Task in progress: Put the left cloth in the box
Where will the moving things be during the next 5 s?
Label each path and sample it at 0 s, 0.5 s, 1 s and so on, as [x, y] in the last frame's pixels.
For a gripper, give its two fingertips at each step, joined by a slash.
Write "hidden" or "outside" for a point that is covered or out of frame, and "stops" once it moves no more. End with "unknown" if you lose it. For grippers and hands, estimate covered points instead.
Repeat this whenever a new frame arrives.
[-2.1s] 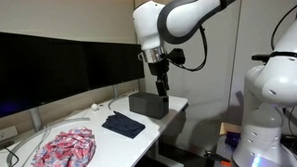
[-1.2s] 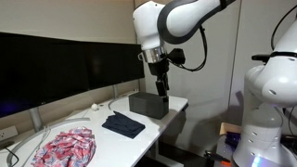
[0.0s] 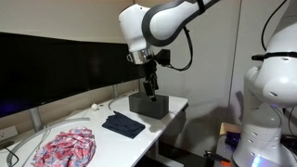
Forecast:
gripper: [157, 89]/[155, 100] [147, 91]/[146, 102] [142, 92]/[141, 105] [137, 94]/[136, 107] [128, 98]/[126, 111] [118, 102]/[113, 115] [108, 108]/[99, 123] [101, 112]/[90, 128] [95, 116]/[83, 131] [90, 117]/[77, 133] [89, 118]/[75, 133]

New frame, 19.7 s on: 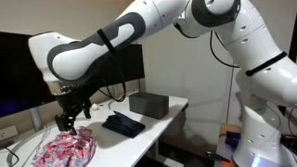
gripper: [89, 118]/[75, 133] [88, 118]/[75, 134] [89, 123]/[76, 140] [86, 129]/[73, 147] [84, 129]/[71, 147] [84, 129]/[71, 147] [83, 134]/[69, 153] [81, 142]/[68, 162] [85, 139]/[72, 157] [89, 137]/[77, 155] [89, 137]/[77, 154]

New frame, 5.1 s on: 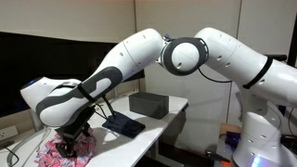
pink patterned cloth: [67, 149] [67, 149] [68, 149] [68, 149] [68, 149] [68, 148] [65, 144] [63, 140] [59, 130] [55, 114] [59, 100]
gripper: [89, 137]/[77, 154] [89, 137]/[77, 154] [88, 140]/[79, 153] [86, 145]/[83, 149] [85, 146]/[84, 148] [81, 141]/[80, 143] [72, 126]/[70, 128] [68, 116]/[67, 117] [65, 103]/[63, 104] [62, 86]/[60, 87] [65, 72]/[64, 73]

